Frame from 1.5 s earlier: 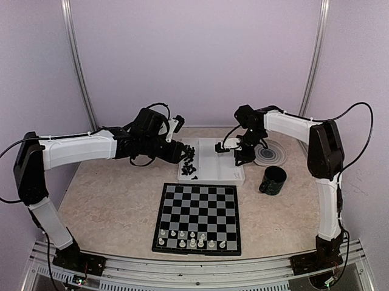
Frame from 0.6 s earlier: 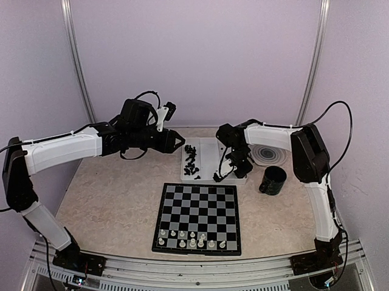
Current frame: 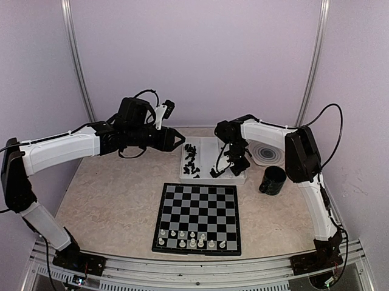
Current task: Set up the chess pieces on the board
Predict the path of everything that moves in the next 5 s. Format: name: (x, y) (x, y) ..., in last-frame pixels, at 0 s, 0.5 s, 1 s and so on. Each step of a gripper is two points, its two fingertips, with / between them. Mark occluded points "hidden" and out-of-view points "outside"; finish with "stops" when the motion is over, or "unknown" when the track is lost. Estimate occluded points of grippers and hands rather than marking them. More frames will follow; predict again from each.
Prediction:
white chess pawn: (231, 175) (229, 174) (227, 173) (225, 172) hidden hidden (235, 171) (234, 171) (234, 171) (228, 164) (226, 156)
robot's left gripper: (174, 137)/(184, 140) (175, 138)/(185, 141) (180, 150)/(190, 152) (180, 150)/(190, 152) (181, 150)/(190, 152) (181, 150)/(190, 153) (182, 151)/(191, 153) (182, 151)/(192, 154) (183, 152)/(193, 155) (187, 151)/(196, 152) (214, 167)/(220, 164)
robot's right gripper: (238, 175)/(236, 172) (233, 170)/(233, 168) (239, 167)/(238, 161) (227, 174)/(225, 166) (226, 177)/(223, 169) (230, 177)/(227, 168) (233, 174)/(233, 165) (233, 169)/(233, 163) (233, 170)/(234, 167) (230, 163)/(231, 161) (228, 161)/(228, 158)

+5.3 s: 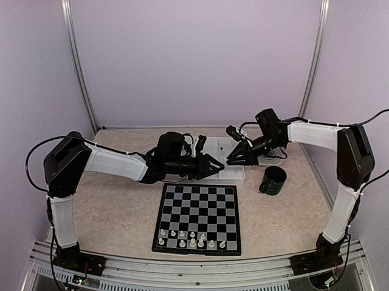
white chess pawn: (226, 160) (225, 165) (224, 170) (222, 173) hidden hidden hidden hidden hidden (212, 235) (212, 235)
robot's left gripper: (218, 171)/(223, 167) (223, 165)/(226, 163) (223, 164)/(223, 163) (221, 178)/(222, 178) (213, 220)/(214, 221) (212, 226)/(213, 227) (212, 229)/(212, 230) (214, 233)/(215, 234) (213, 235)/(214, 236) (212, 231)/(214, 238) (209, 194)/(215, 205)
robot's right gripper: (227, 163)/(227, 161) (225, 167)/(224, 164) (224, 168)/(224, 165) (236, 164)/(235, 149) (240, 158)/(242, 144) (240, 159)/(242, 145) (240, 161)/(242, 146) (240, 162)/(242, 148) (239, 164)/(241, 150) (239, 164)/(241, 150) (253, 134)/(263, 119)

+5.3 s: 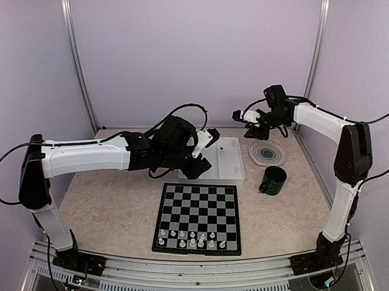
robot's left gripper: (200, 156)/(210, 167) (175, 131)/(188, 137) (177, 130)/(190, 135) (178, 131)/(191, 136) (179, 132)/(192, 137) (181, 134)/(193, 140) (184, 142)/(195, 147) (185, 142)/(196, 147) (185, 142)/(196, 147) (185, 144)/(196, 149) (186, 145)/(197, 150)
robot's right gripper: (245, 136)/(246, 127) (236, 166)/(233, 158) (242, 172)/(236, 164) (245, 173)/(239, 166) (245, 171)/(243, 169) (236, 162)/(235, 161) (241, 163)/(240, 158) (243, 175)/(240, 167) (244, 173)/(241, 167) (243, 174)/(239, 167) (243, 174)/(241, 171)

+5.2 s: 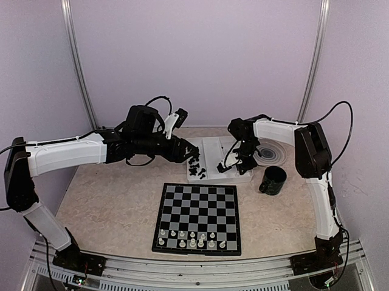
white chess knight: hidden hidden (229, 148) (232, 149) hidden hidden hidden (179, 233) hidden (171, 244) hidden
robot's left gripper: (186, 146)/(197, 151) (186, 140)/(197, 142) (220, 148)/(228, 147) (225, 149)/(231, 147) (228, 152)/(230, 151) (226, 154)/(226, 154) (205, 194)/(205, 195) (174, 237)/(175, 239) (170, 243)/(170, 244) (168, 242)/(169, 243) (167, 239)/(171, 244)
robot's right gripper: (242, 174)/(240, 171) (240, 149)/(240, 146) (231, 152)/(231, 149) (231, 152)/(232, 150) (230, 154)/(231, 151) (231, 159)/(232, 150) (241, 156)/(241, 146) (241, 158)/(241, 148) (241, 161)/(241, 146) stops

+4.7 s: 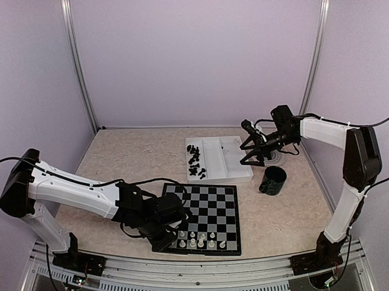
robot's left gripper: (167, 241)/(169, 243) (168, 238)/(172, 243) (173, 181)/(187, 193) (159, 128)/(177, 133) (163, 137)/(178, 142) (166, 138)/(181, 144) (168, 140)/(182, 146) (171, 142)/(185, 147) (172, 143)/(186, 148) (173, 145)/(187, 151) (176, 147)/(189, 153)
robot's right gripper: (241, 163)/(241, 148) (241, 163)/(241, 149) (241, 147)/(245, 132) (236, 146)/(237, 139) (232, 154)/(232, 146) (230, 156)/(229, 148) (227, 157)/(225, 151) (227, 161)/(225, 155) (229, 166)/(228, 161) (233, 167)/(233, 163) (235, 168)/(235, 164)

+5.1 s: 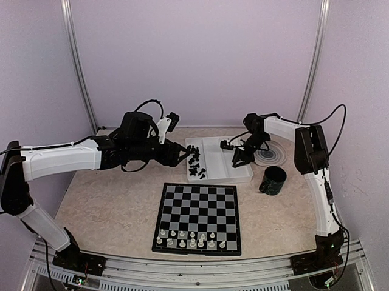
white chess pawn: hidden hidden (235, 156) (235, 156) hidden hidden hidden (225, 168) (213, 210) (216, 222) (220, 231)
robot's left gripper: (176, 147)/(189, 153) (178, 148)/(191, 154) (188, 151)/(200, 152) (217, 157)/(226, 155) (224, 160)/(231, 157) (227, 160)/(230, 158) (229, 160)/(230, 159) (221, 167)/(222, 167) (208, 210)/(209, 211) (217, 227)/(218, 228) (219, 232)/(220, 233)
robot's right gripper: (236, 167)/(235, 164) (238, 168)/(238, 167) (240, 158)/(240, 157) (237, 158)/(237, 156) (234, 156)/(234, 154) (232, 157)/(232, 155) (232, 159)/(232, 156) (245, 150)/(244, 143) (246, 155)/(246, 146) (246, 164)/(246, 152) (246, 166)/(246, 153)

